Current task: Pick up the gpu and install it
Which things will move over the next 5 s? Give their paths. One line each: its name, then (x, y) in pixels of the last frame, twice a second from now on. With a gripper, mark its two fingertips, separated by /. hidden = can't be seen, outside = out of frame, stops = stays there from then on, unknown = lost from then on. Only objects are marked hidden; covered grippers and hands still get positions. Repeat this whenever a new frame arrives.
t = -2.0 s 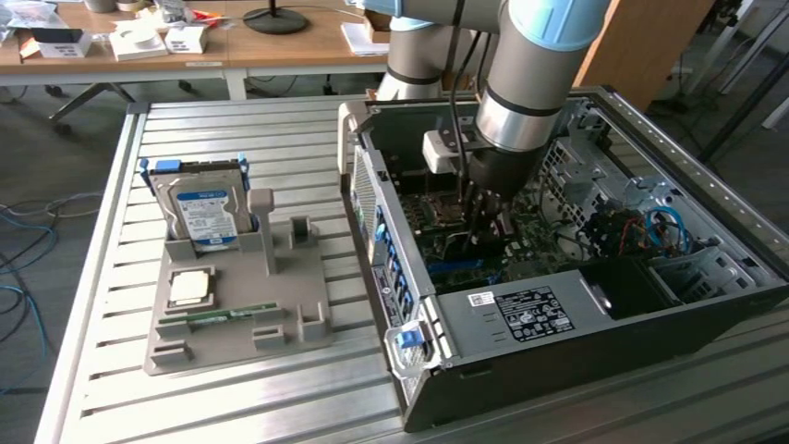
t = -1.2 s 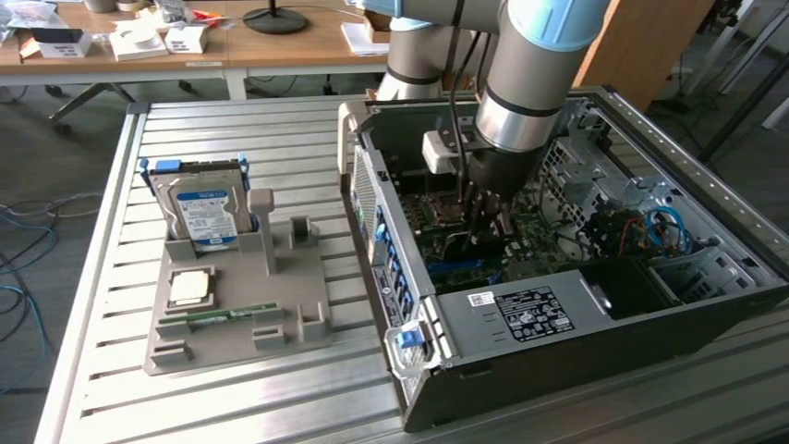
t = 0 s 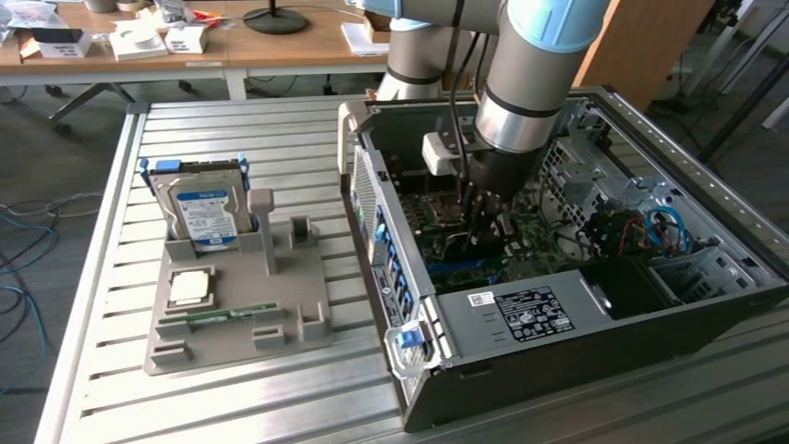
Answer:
gripper: (467, 238)/(472, 247) (467, 238)/(472, 247) (467, 239)/(472, 248) (467, 239)/(471, 248) (467, 239)/(471, 248) (467, 238)/(472, 248) (466, 237)/(473, 250) (466, 236)/(473, 249) (468, 231)/(475, 244) (470, 224)/(477, 237) (473, 216)/(480, 229)

